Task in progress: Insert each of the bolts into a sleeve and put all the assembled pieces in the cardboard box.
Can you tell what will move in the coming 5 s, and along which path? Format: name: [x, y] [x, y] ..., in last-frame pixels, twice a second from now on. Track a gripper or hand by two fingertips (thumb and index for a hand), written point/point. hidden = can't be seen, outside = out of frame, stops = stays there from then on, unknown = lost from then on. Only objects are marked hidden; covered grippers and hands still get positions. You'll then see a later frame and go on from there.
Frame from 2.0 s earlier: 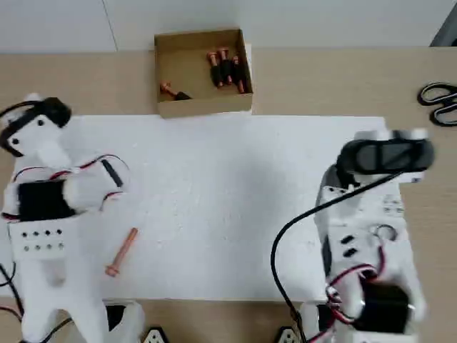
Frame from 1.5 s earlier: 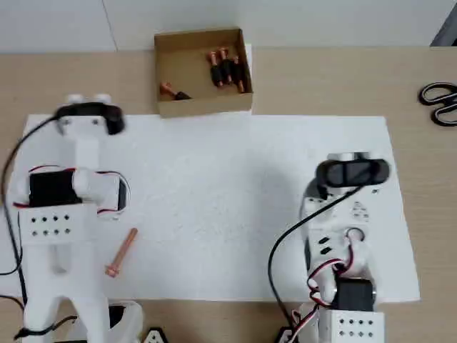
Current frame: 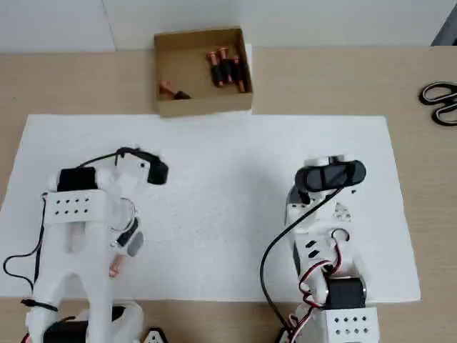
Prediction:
copper bolt: [122, 252] [122, 252] [122, 252] [122, 252] [122, 252] [122, 252] [121, 250] [147, 216] [162, 201] [154, 208] [148, 213]
left gripper: [123, 252]/[132, 256] [116, 247]/[125, 252] [111, 252]/[128, 260] [112, 244]/[131, 252] [113, 240]/[132, 247] [116, 248]/[134, 256] [116, 248]/[128, 253] [142, 217]/[149, 221] [150, 202]/[157, 207] [141, 209]/[146, 217] [137, 214]/[144, 227]

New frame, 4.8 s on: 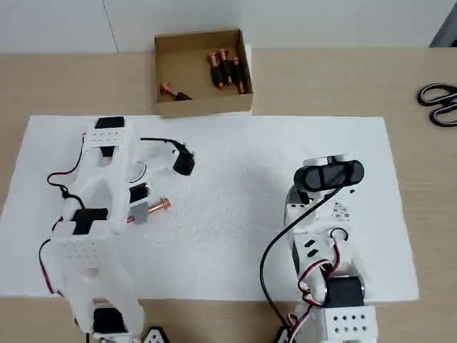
copper bolt: [149, 211] [148, 215] [154, 210] [172, 198] [179, 210] [186, 222] [189, 220] [191, 217] [190, 216] [178, 182] [166, 141]
left gripper: [137, 212]/[141, 224] [138, 215]/[146, 230] [148, 209]/[155, 223] [172, 196]/[179, 206] [182, 205]/[188, 214] [192, 214]/[198, 223] [192, 215]/[198, 227] [193, 214]/[199, 228] [190, 213]/[196, 222] [177, 176]/[185, 182] [161, 132]/[173, 135]
right gripper: [297, 185]/[311, 182] [297, 185]/[311, 182] [297, 185]/[311, 182] [297, 185]/[311, 182] [296, 187]/[310, 184] [295, 188]/[309, 185] [295, 188]/[309, 185] [295, 188]/[309, 185] [295, 188]/[309, 185] [268, 191]/[282, 187] [237, 192]/[251, 185]

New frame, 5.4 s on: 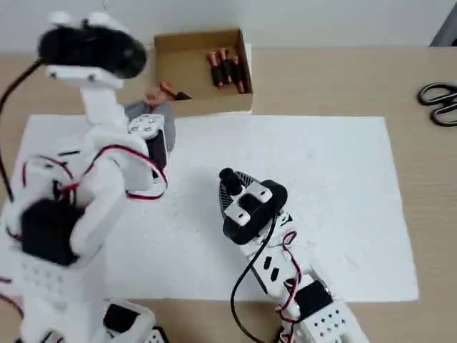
copper bolt: [163, 114] [185, 104] [191, 117] [196, 130] [202, 141] [208, 146] [216, 154] [233, 154] [250, 153] [268, 151] [281, 131]
black sleeve: [231, 181] [231, 166] [230, 165] [229, 164] [228, 164] [229, 163] [230, 164] [242, 160] [254, 157] [268, 152] [281, 133]
left gripper: [146, 101]/[166, 101] [166, 91]/[186, 86] [171, 105]/[191, 101] [177, 119]/[197, 116] [182, 131]/[202, 127] [187, 134]/[206, 131] [187, 145]/[208, 143] [157, 154]/[194, 158] [126, 164]/[179, 172] [117, 168]/[131, 170] [109, 158]/[121, 159]
right gripper: [221, 181]/[237, 172] [220, 166]/[239, 156] [219, 166]/[237, 155] [218, 165]/[236, 154] [217, 165]/[235, 153] [218, 165]/[235, 153] [219, 165]/[236, 153] [230, 160]/[247, 149] [241, 155]/[259, 144] [258, 148]/[276, 140] [270, 127]/[292, 120]

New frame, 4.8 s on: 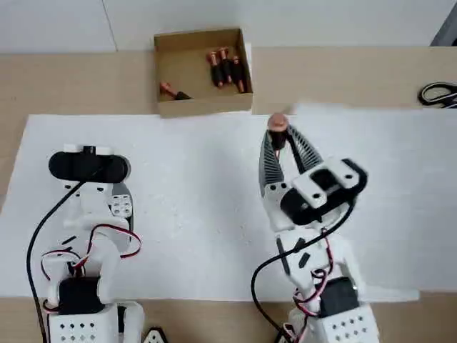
copper bolt: [278, 136] [286, 123] [258, 33] hidden hidden hidden hidden hidden [189, 80] stops
black sleeve: [278, 137] [286, 126] [258, 38] hidden hidden hidden hidden hidden [197, 89] stops
white paper sheet: [396, 198] [232, 206] [203, 209] stops
left gripper: [114, 160]/[126, 161] [102, 155]/[113, 156] [94, 152]/[106, 152] [111, 154]/[123, 155] [118, 154]/[130, 156] [118, 154]/[131, 156] [118, 154]/[131, 156] [118, 154]/[131, 156] [118, 154]/[131, 156] [118, 153]/[134, 161] [118, 156]/[133, 164]
right gripper: [268, 132]/[288, 125] [274, 119]/[298, 113] [246, 36]/[268, 29] [212, 50]/[228, 44] [211, 50]/[224, 45] [203, 63]/[217, 57] [198, 64]/[216, 55] [190, 63]/[226, 38] [213, 32]/[250, 11] [359, 77]/[379, 71] [436, 134]/[456, 142]
human hand: outside [318, 225]/[311, 200] [248, 259]/[230, 217] [261, 268]/[242, 223] [302, 266]/[288, 220] outside outside outside outside outside outside

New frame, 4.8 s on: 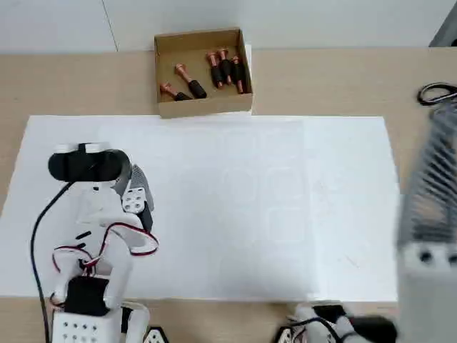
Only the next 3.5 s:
left gripper: [118, 152]/[135, 164] [118, 162]/[131, 164] [120, 170]/[132, 170] stops
right gripper: [446, 104]/[456, 107] [421, 180]/[456, 194] [359, 172]/[409, 184] [309, 198]/[351, 200] [300, 210]/[339, 211] stops

